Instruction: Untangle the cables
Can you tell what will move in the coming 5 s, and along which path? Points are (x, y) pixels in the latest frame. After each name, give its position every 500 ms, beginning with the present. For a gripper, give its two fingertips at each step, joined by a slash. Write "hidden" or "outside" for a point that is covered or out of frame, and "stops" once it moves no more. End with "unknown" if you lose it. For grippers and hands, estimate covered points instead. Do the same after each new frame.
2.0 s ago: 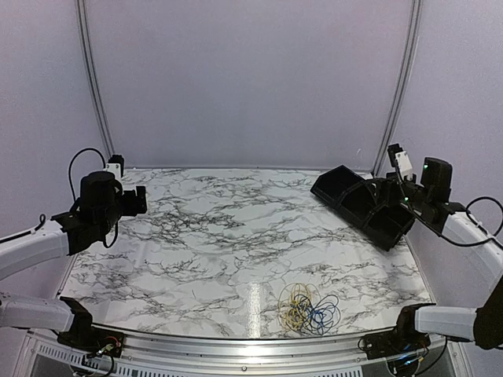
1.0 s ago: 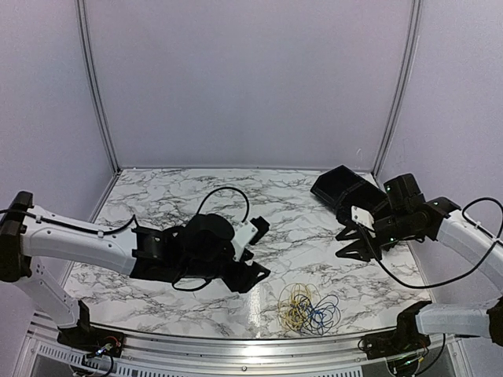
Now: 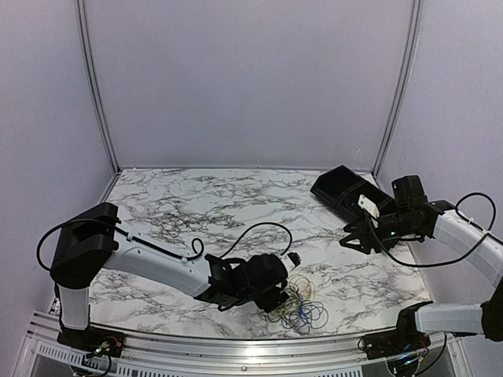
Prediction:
yellow cable: (297, 292) (270, 263) (269, 264) (269, 264) (269, 264) (269, 264) (269, 263) (273, 251) (286, 193) (301, 159) (316, 183)
yellow cable: (290, 302) (265, 272) (264, 272) (264, 272) (264, 272) (264, 272) (263, 273) (263, 273) (259, 273) (254, 275) (251, 275)
yellow cable: (288, 302) (263, 271) (262, 271) (262, 271) (262, 271) (261, 272) (261, 272) (260, 273) (256, 273) (249, 274) (246, 273)
yellow cable: (284, 309) (263, 279) (263, 279) (263, 279) (263, 279) (263, 279) (263, 279) (262, 280) (260, 281) (256, 283) (255, 284)
blue cable: (307, 313) (284, 278) (284, 278) (284, 278) (284, 278) (285, 278) (286, 279) (286, 278) (283, 277) (278, 275) (274, 275)
black cable: (300, 315) (276, 281) (276, 281) (276, 281) (276, 281) (276, 281) (276, 281) (276, 281) (273, 282) (269, 282) (266, 282)
robot's left gripper: (264, 268)/(283, 292) (236, 245)/(259, 265) (231, 231)/(260, 247) (231, 237)/(260, 249) (231, 240)/(260, 252) (239, 242)/(268, 254) (251, 246)/(277, 253) (253, 250)/(277, 254) (247, 251)/(271, 254) (238, 253)/(262, 255) (235, 239)/(262, 244)
robot's right gripper: (341, 242)/(345, 230) (332, 249)/(335, 236) (307, 233)/(308, 227) (285, 248)/(287, 243) (283, 251)/(284, 249) (281, 252)/(281, 252) (283, 245)/(283, 245) (285, 222)/(285, 222) (303, 135)/(303, 135) (320, 131)/(320, 131) (333, 153)/(333, 153)

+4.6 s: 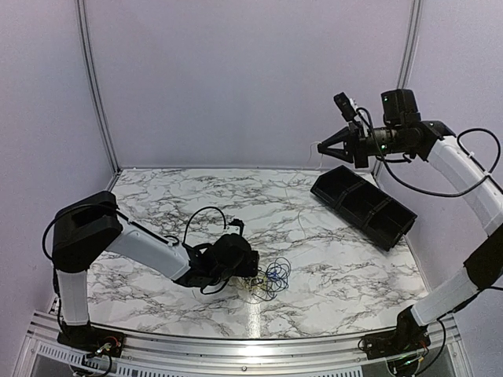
yellow cable: (303, 186) (321, 182) (339, 178) (343, 175) (342, 176) (340, 183) (339, 186) (339, 190) stops
robot's left gripper: (233, 255)/(258, 257) (239, 236)/(266, 243) (242, 197)/(271, 216) (222, 197)/(250, 211) (223, 198)/(251, 211) (218, 195)/(247, 208) (218, 195)/(247, 208) (218, 195)/(247, 208) (217, 218)/(238, 225) (214, 254)/(234, 262) (222, 245)/(241, 249)
robot's right gripper: (320, 148)/(320, 148) (339, 151)/(339, 151) (363, 151)/(363, 151) (363, 139)/(363, 139) (356, 158)/(356, 158) (346, 171)/(346, 171) (341, 175)/(342, 175) (339, 175)/(347, 173) (337, 183)/(342, 178) (288, 236)/(289, 230) (263, 244)/(264, 236)

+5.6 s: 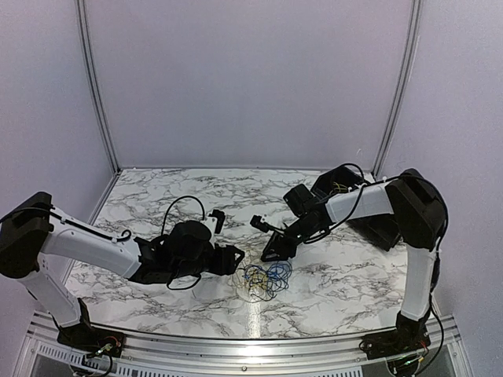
yellow cable: (250, 274) (250, 274) (250, 274) (250, 272) (251, 257) (265, 176) (287, 134) (317, 112) (338, 126) (345, 160) (341, 176)
black cable: (265, 282) (265, 282) (265, 282) (266, 280) (269, 281) (273, 272) stops
robot's left gripper: (224, 251)/(244, 255) (226, 253)/(246, 257) (228, 252)/(247, 256) (239, 248)/(259, 251) (236, 251)/(252, 251) (236, 250)/(252, 250) (233, 252)/(249, 251) (232, 253)/(248, 252) (232, 226)/(253, 231) (230, 180)/(258, 191) (211, 190)/(241, 205)
robot's right gripper: (262, 260)/(264, 254) (259, 258)/(261, 253) (259, 258)/(259, 257) (258, 244)/(258, 244) (264, 226)/(264, 226) (272, 139)/(272, 139) (310, 72)/(310, 72) (368, 29)/(368, 29) (342, 112)/(342, 112) (364, 132)/(364, 132) (353, 150)/(353, 150)

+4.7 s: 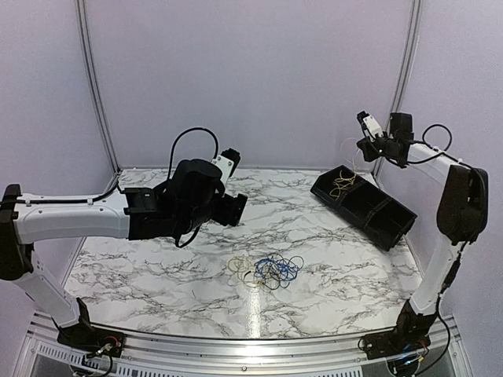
yellow cable: (346, 170) (337, 181) (336, 185) (337, 186) (337, 186) hidden (337, 186) stops
yellow cable: (241, 270) (241, 270) (241, 270) (241, 270) (241, 270) (241, 270) (241, 270) (232, 250) (220, 233) (212, 231) (216, 229)
robot's left gripper: (216, 184)/(245, 198) (211, 189)/(241, 204) (210, 187)/(241, 202) (210, 187)/(241, 202) (218, 210)/(237, 216) (228, 259)/(245, 261) (240, 263)/(242, 263) (232, 255)/(232, 255) (186, 171)/(186, 171) (191, 204)/(192, 204) (217, 222)/(217, 222)
robot's right gripper: (358, 145)/(358, 145) (348, 163)/(348, 163) (346, 178)/(346, 178) (350, 180)/(358, 176) (311, 195)/(316, 186) (277, 267)/(277, 244) (265, 280)/(265, 257) (257, 280)/(258, 274) (253, 278)/(255, 270) (256, 276)/(259, 260) (259, 240)/(262, 221)

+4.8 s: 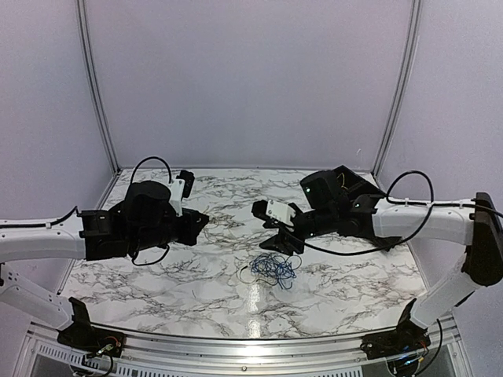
yellow cable: (211, 230) (226, 226) (240, 221) (268, 188) (295, 157) (316, 156) (330, 166) (333, 172) (335, 182) stops
robot's left gripper: (207, 220)/(208, 220) (231, 229)/(231, 229) (236, 228)/(236, 229) (216, 219)/(216, 219) (221, 204)/(240, 210) (206, 204)/(225, 211) (203, 200)/(223, 207) (203, 200)/(223, 207) (203, 200)/(223, 207) (203, 200)/(223, 207) (211, 206)/(228, 212)
robot's right gripper: (261, 246)/(265, 227) (246, 240)/(248, 222) (247, 225)/(247, 225) (281, 187)/(281, 187) (311, 144)/(311, 144) (337, 143)/(337, 143) (349, 153)/(349, 153) (350, 167)/(350, 167) (349, 178)/(349, 178) (343, 179)/(348, 176) (329, 185)/(334, 181)

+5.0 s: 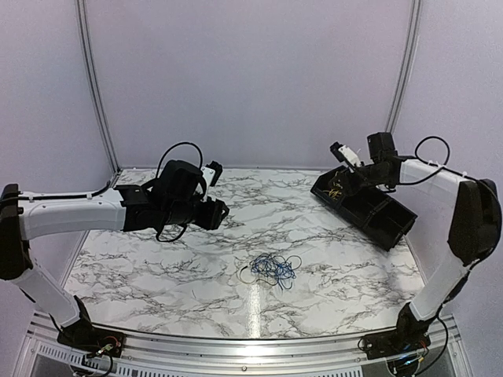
yellow cable: (251, 275) (251, 275) (251, 275) (253, 275) (254, 272) (254, 236) (195, 154) (194, 198) (181, 120) (116, 93) (196, 196)
blue cable: (273, 270) (273, 270) (275, 270) (278, 271) (280, 272) (281, 271) (283, 272) (283, 272) (284, 272) (285, 271) (288, 270)
black cable: (270, 271) (270, 271) (270, 271) (272, 271) (273, 270) (270, 264) (254, 244) (255, 257) (254, 232) (259, 281) (261, 278)
robot's left gripper: (211, 206)/(228, 212) (248, 249)/(253, 251) (257, 269)/(265, 270) (264, 264)/(266, 264) (265, 263)/(265, 263) (245, 213)/(245, 213) (182, 123)/(182, 123) (172, 148)/(172, 148) (177, 107)/(177, 107) (164, 118)/(164, 118) (221, 211)/(221, 211)
robot's right gripper: (329, 185)/(334, 181) (287, 257)/(287, 251) (283, 271)/(283, 260) (282, 269)/(282, 257) (278, 280)/(279, 265) (278, 276)/(279, 270) (279, 273)/(280, 268) (279, 272)/(280, 266) (280, 271)/(281, 266) (280, 270)/(281, 265) (284, 238)/(288, 219)

